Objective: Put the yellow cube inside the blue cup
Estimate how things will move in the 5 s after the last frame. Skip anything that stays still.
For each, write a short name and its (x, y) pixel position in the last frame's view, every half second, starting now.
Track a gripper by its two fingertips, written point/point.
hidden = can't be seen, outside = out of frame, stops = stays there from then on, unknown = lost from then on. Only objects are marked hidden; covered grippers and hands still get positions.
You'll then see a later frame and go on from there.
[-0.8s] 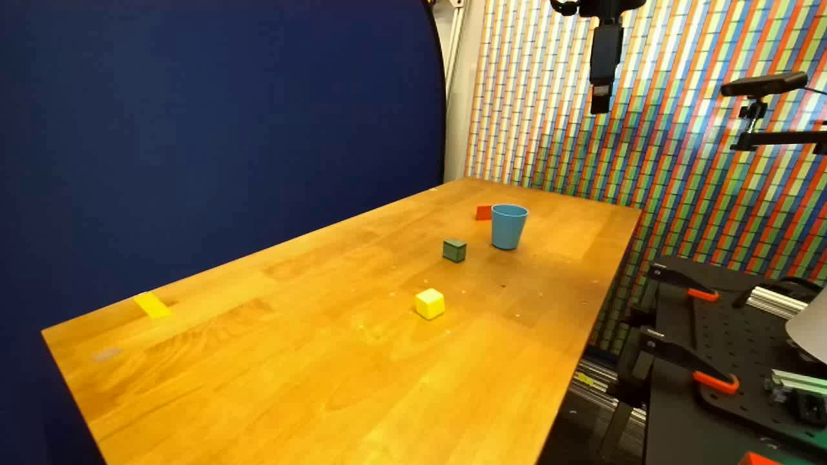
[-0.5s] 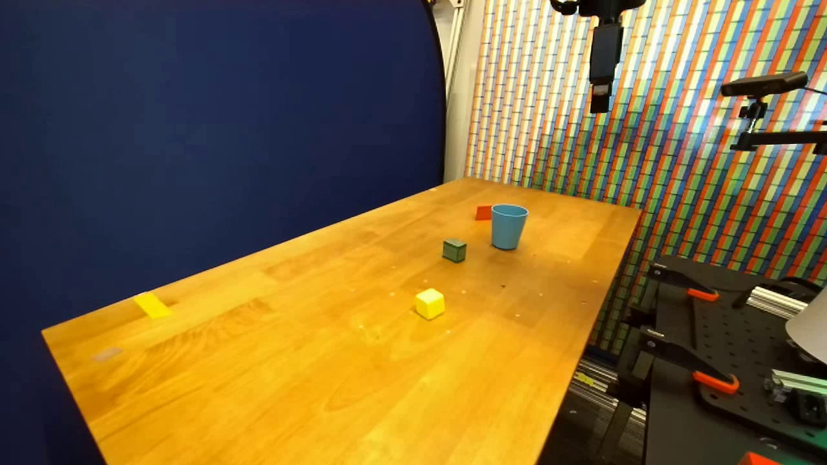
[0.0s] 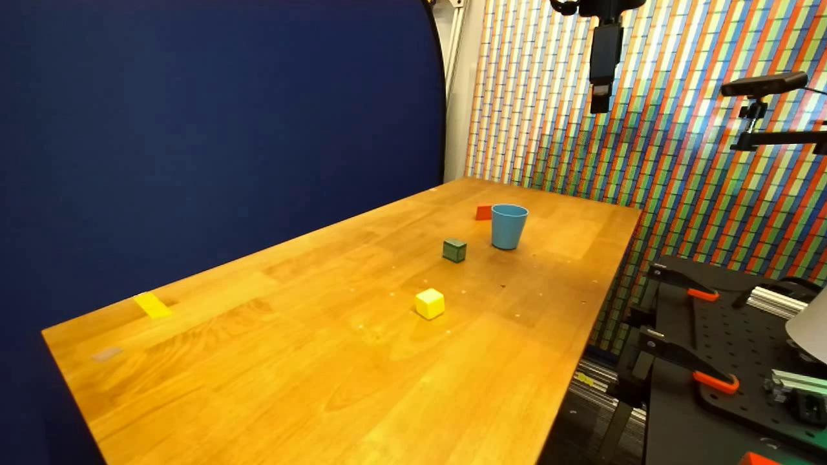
yellow cube: (429, 304) (429, 304) (429, 304) (430, 304) (438, 303) (475, 301) (482, 301) (482, 301) (481, 283) (484, 233) (504, 185)
gripper: (602, 96)/(599, 112) (540, 164)/(538, 184) (472, 252)/(470, 280) (434, 295)/(430, 325) (424, 300)/(421, 313) (465, 290)/(462, 300) (489, 277)/(482, 303) (496, 291)/(494, 303) (496, 289)/(494, 301) (493, 219)/(488, 229) (520, 175)/(512, 184)

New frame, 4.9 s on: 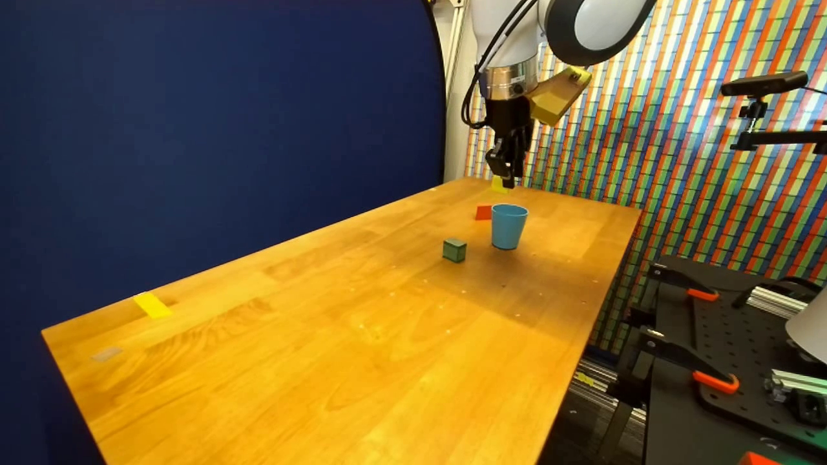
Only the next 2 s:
yellow cube: (501, 185) (522, 187) hidden hidden hidden
blue cup: (508, 226) (508, 226) (514, 226) (520, 226) (526, 226)
gripper: (515, 176)/(508, 186) (539, 178)/(531, 187) (538, 198)/(528, 209) (525, 194)/(505, 219) (517, 191)/(495, 216)

